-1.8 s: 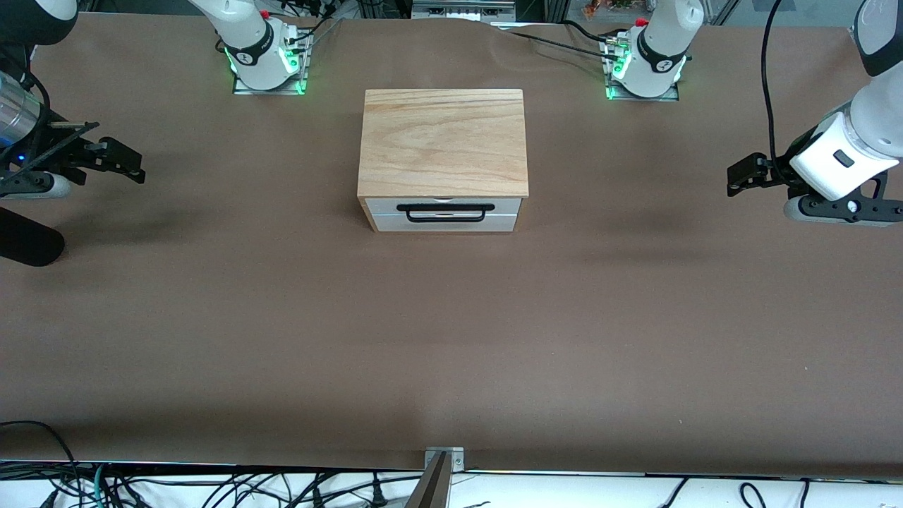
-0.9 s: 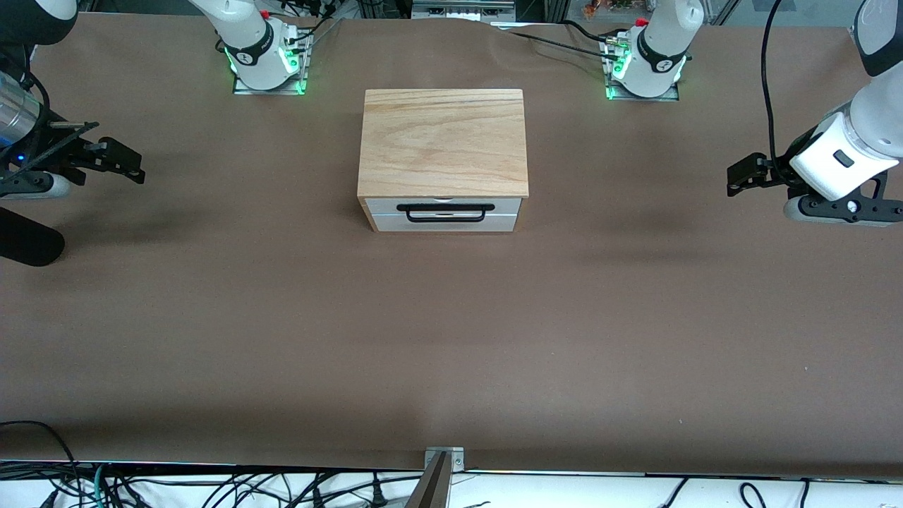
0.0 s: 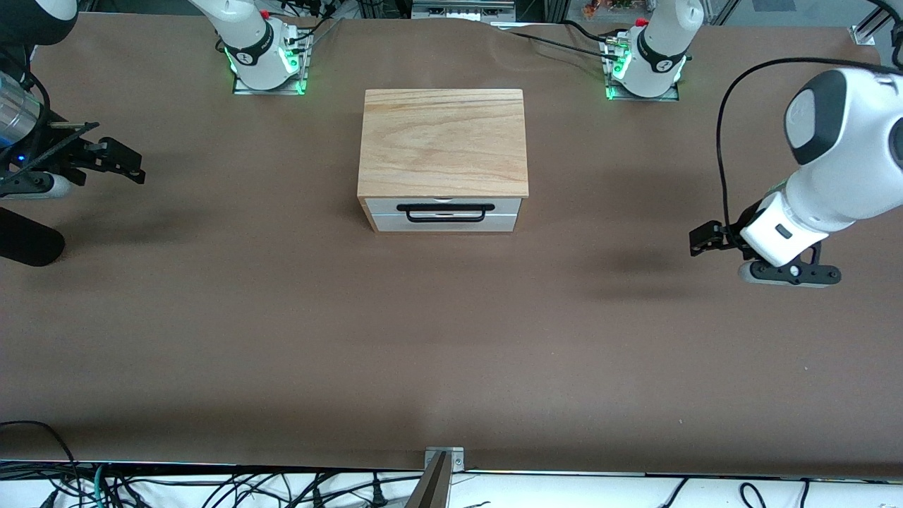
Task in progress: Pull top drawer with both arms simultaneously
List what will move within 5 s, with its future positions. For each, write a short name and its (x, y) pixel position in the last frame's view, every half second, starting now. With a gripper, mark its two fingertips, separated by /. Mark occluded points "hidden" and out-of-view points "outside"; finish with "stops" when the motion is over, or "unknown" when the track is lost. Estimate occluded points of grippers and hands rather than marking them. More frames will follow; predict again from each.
robot's left gripper: (693, 250)/(741, 254) (668, 250)/(711, 254) (608, 246)/(638, 249) (567, 237)/(585, 244) (532, 235)/(540, 248) (508, 220)/(507, 237) (484, 217)/(483, 230) (476, 214)/(475, 224) stops
robot's right gripper: (86, 180)/(139, 179) (86, 180)/(140, 179) (110, 186)/(160, 183) (223, 202)/(255, 194) (311, 220)/(325, 210) (379, 224)/(384, 216) (405, 227)/(408, 213) (414, 223)/(415, 212) (419, 214)/(419, 211) stops

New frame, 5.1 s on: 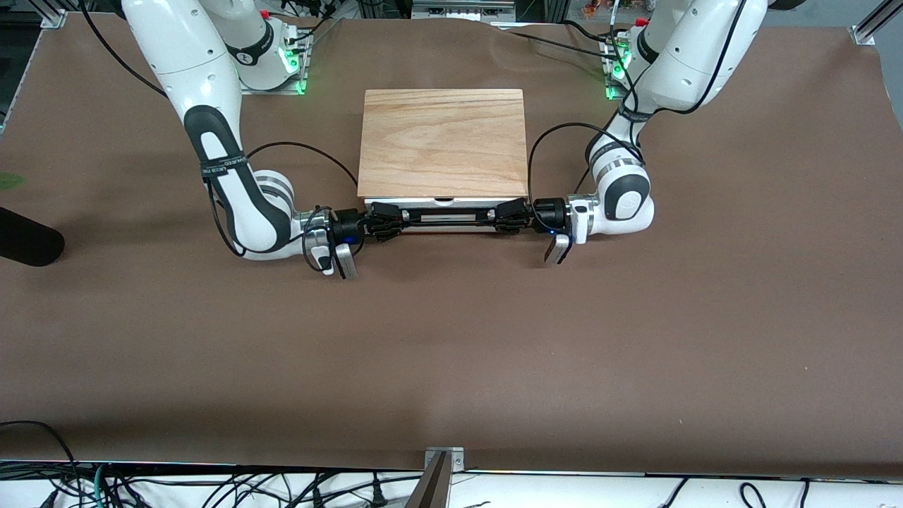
wooden drawer with white front and black handle: (443, 164) (443, 172) (443, 186) (444, 196) (444, 206) (444, 216) stops
robot's left gripper: (475, 218)/(475, 221) (477, 231)/(476, 234) (477, 245)/(477, 248) (478, 257)/(478, 260) (479, 268)/(479, 270) (481, 277)/(480, 280) (481, 282)/(481, 284) (512, 307)/(509, 310) (521, 299)/(518, 302) (591, 275)/(606, 281) (665, 225)/(705, 234)
robot's right gripper: (420, 219)/(420, 215) (420, 232)/(420, 228) (420, 246)/(420, 243) (420, 258)/(420, 254) (420, 269)/(420, 266) (414, 285)/(414, 281) (382, 302)/(378, 286) (343, 293)/(349, 278) (260, 271)/(291, 254) (178, 221)/(224, 205) (113, 192)/(167, 180)

